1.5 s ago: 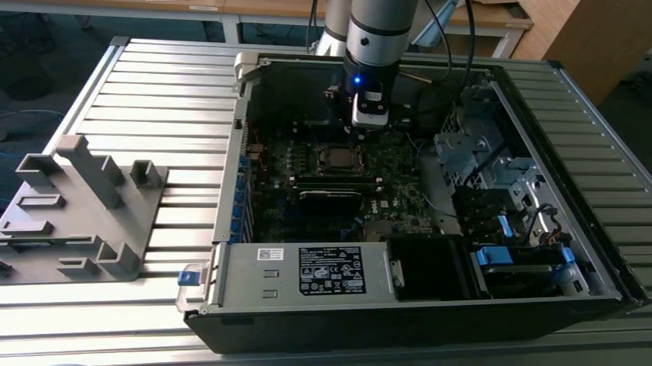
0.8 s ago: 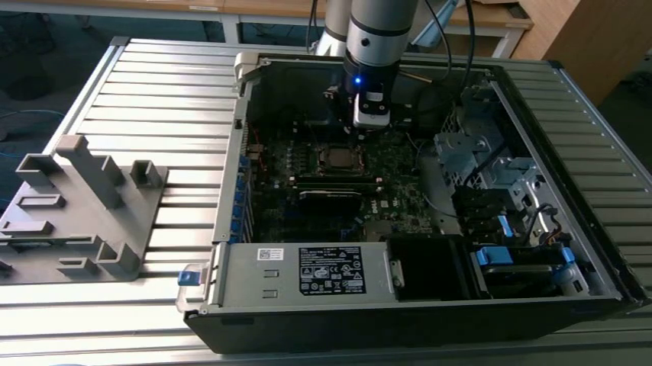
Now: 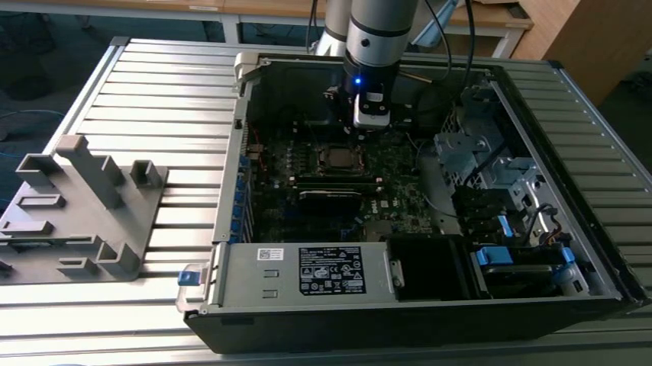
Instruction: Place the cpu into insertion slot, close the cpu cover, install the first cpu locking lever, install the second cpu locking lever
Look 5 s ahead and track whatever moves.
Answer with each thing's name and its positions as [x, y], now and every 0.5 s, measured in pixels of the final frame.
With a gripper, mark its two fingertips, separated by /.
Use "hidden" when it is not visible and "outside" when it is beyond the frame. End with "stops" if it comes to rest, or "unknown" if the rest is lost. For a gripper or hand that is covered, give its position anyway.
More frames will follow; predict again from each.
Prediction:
gripper: [356, 146]/[356, 146] [356, 146]/[355, 146] [355, 146]/[355, 146] [355, 147]/[355, 147] [355, 148]/[355, 148] [354, 149]/[354, 149] [354, 150]/[354, 150] [354, 150]/[354, 150] [354, 151]/[353, 151] [349, 152]/[349, 152] [341, 153]/[340, 153]

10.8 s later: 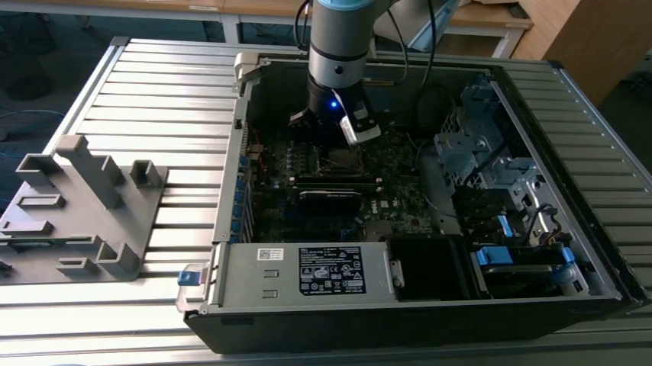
gripper: [328, 160]/[328, 160] [328, 159]/[328, 159] [328, 156]/[328, 156] [328, 154]/[328, 154] [329, 154]/[328, 154] [333, 154]/[333, 154] [338, 154]/[337, 154] [345, 154]/[344, 154] stops

